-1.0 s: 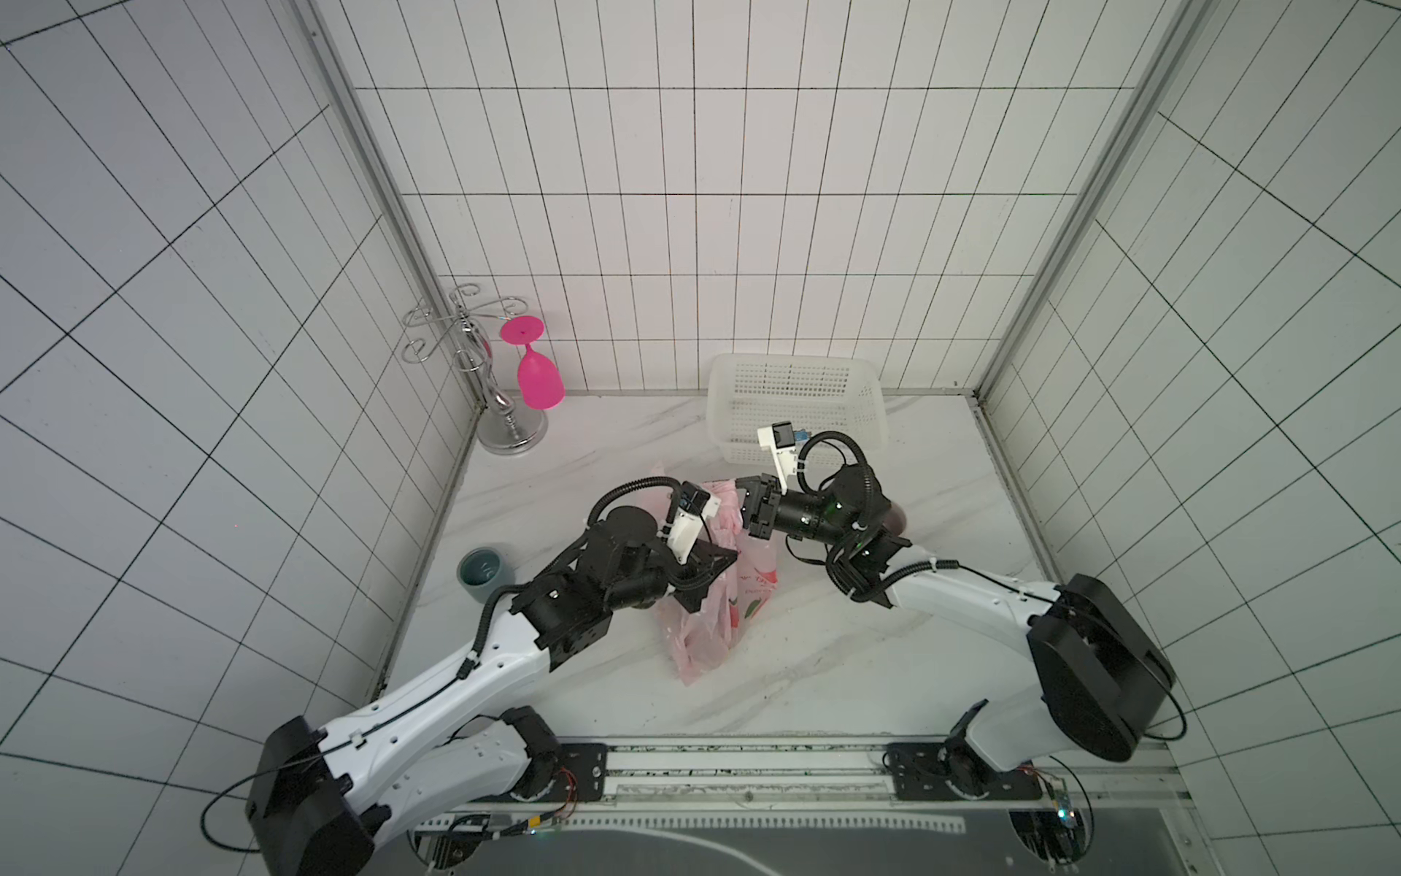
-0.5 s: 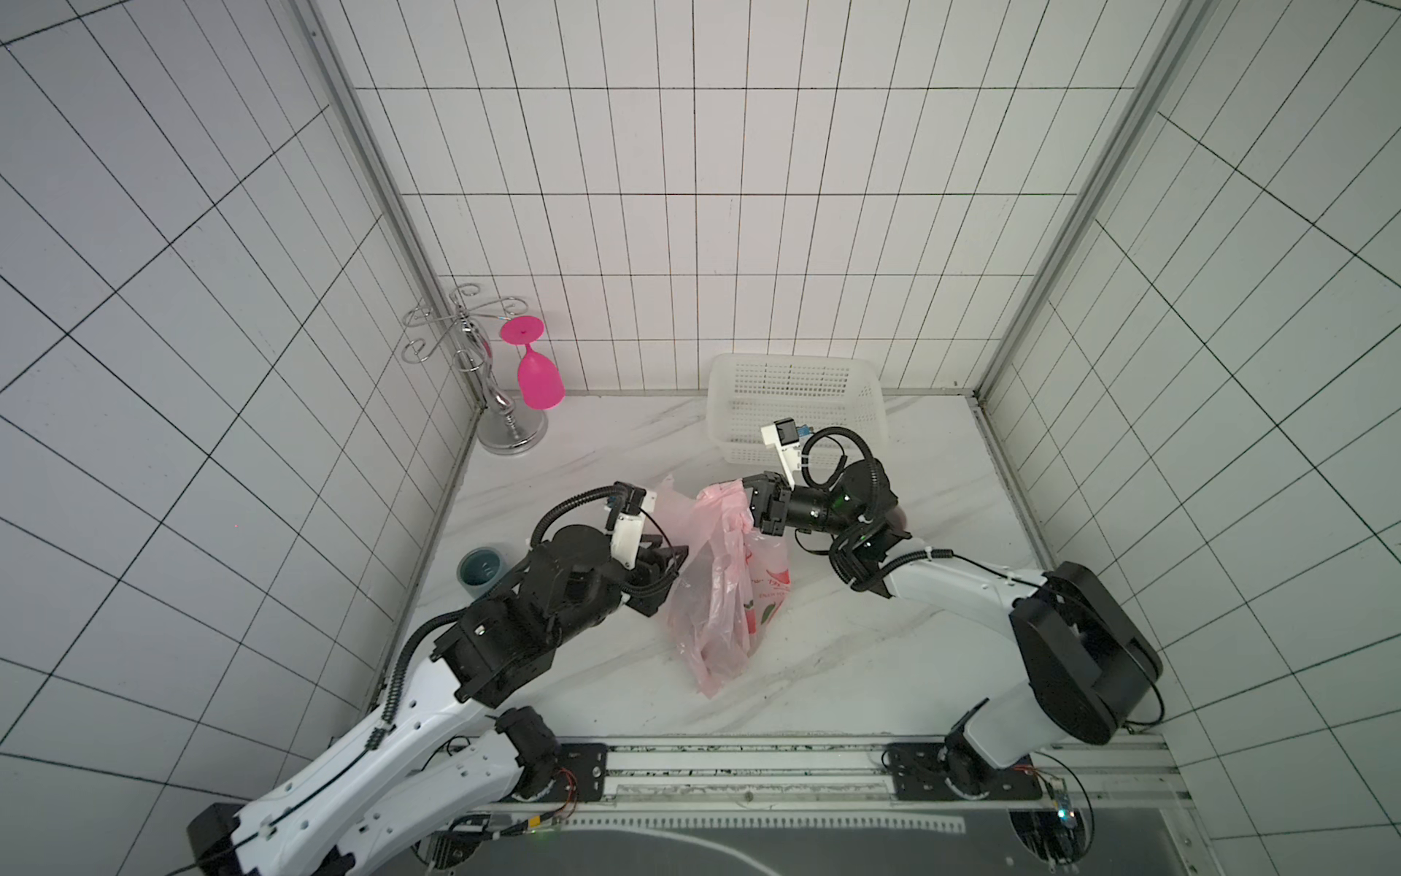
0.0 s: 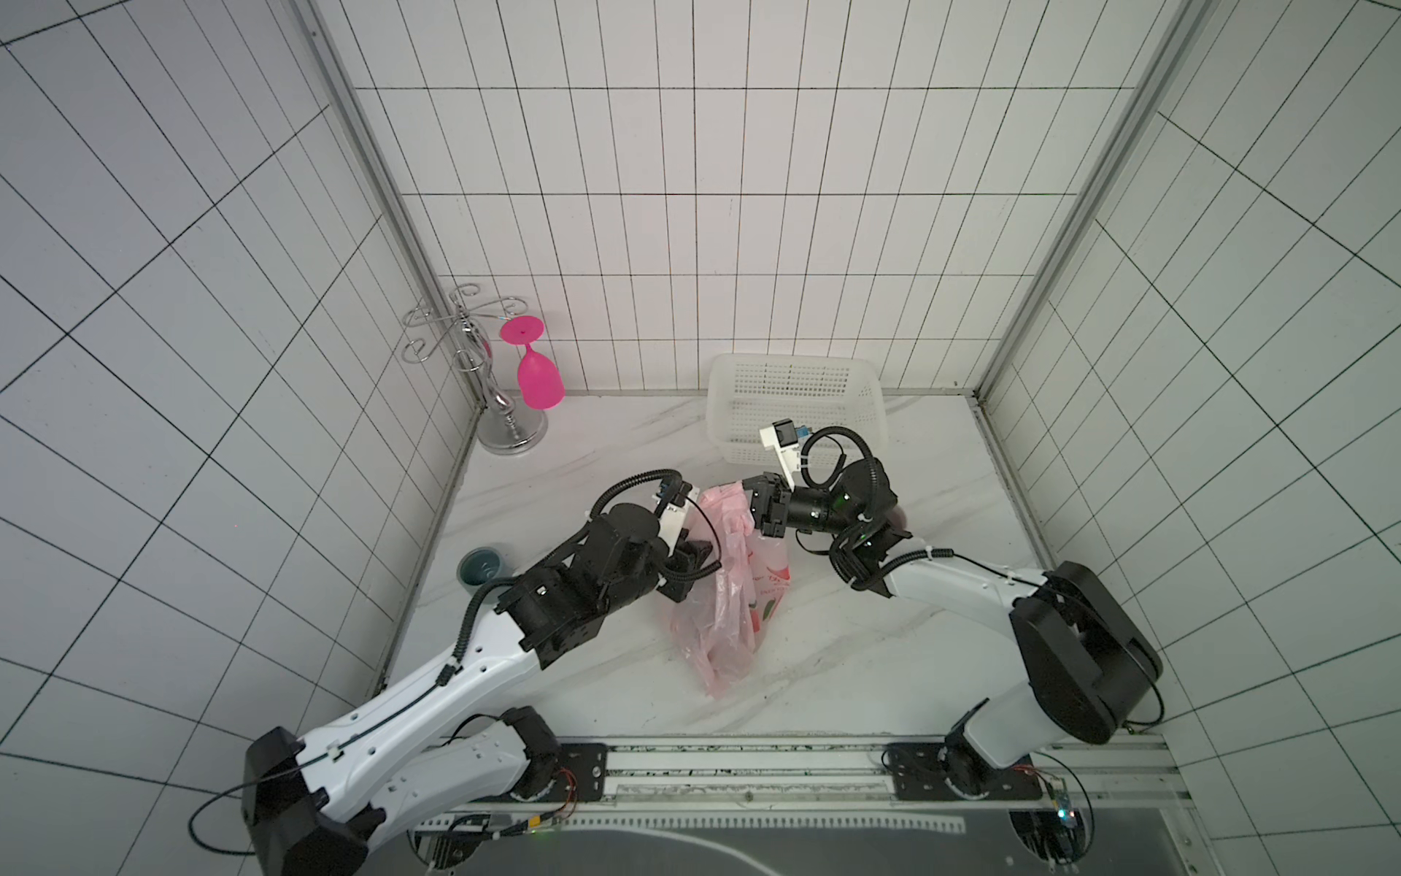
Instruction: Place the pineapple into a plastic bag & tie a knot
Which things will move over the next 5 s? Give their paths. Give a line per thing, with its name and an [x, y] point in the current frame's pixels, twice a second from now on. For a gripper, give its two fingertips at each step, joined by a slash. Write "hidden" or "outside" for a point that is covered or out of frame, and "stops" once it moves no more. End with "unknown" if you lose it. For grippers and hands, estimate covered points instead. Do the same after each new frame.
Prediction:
robot's left gripper: [688, 535]/[710, 547] [693, 547]/[694, 548] [709, 556]/[710, 556] [670, 535]/[691, 546] [674, 520]/[695, 530] [693, 525]/[704, 532] stops
robot's right gripper: [710, 491]/[710, 491] [716, 490]/[716, 490] [704, 499]/[704, 499] [700, 508]/[700, 508] [700, 508]/[700, 508] [700, 509]/[699, 509] [698, 511]/[698, 511] [697, 515]/[697, 515] [727, 501]/[736, 494] [773, 512]/[777, 496] [737, 565]/[741, 548]

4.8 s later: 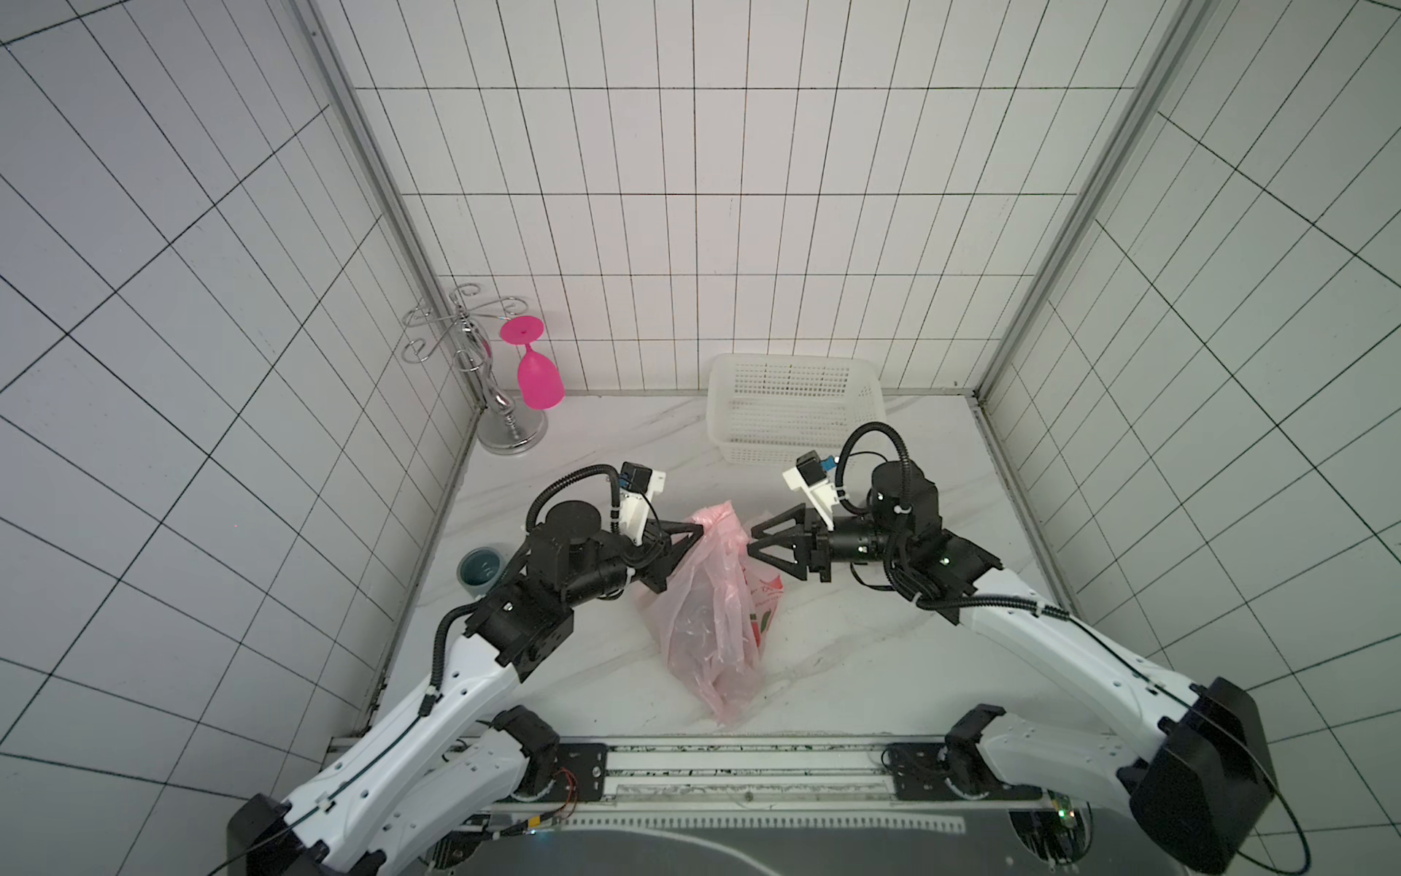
robot's left gripper: [701, 530]/[702, 530] [704, 532]/[704, 532] [704, 533]/[704, 533] [702, 532]/[702, 532] [704, 533]/[704, 533] [705, 534]/[705, 534] [692, 523]/[692, 523] [637, 463]/[638, 463] [631, 469]/[635, 470] [532, 418]/[596, 418] [512, 516]/[570, 507]
robot's right gripper: [747, 551]/[751, 535] [732, 564]/[737, 551] [733, 557]/[734, 554] [745, 556]/[745, 555] [748, 556]/[756, 541] [744, 549]/[748, 539] [746, 544]/[746, 543] [776, 562]/[776, 562] [797, 584]/[798, 582] [828, 468]/[880, 465] [948, 470]/[1009, 490]

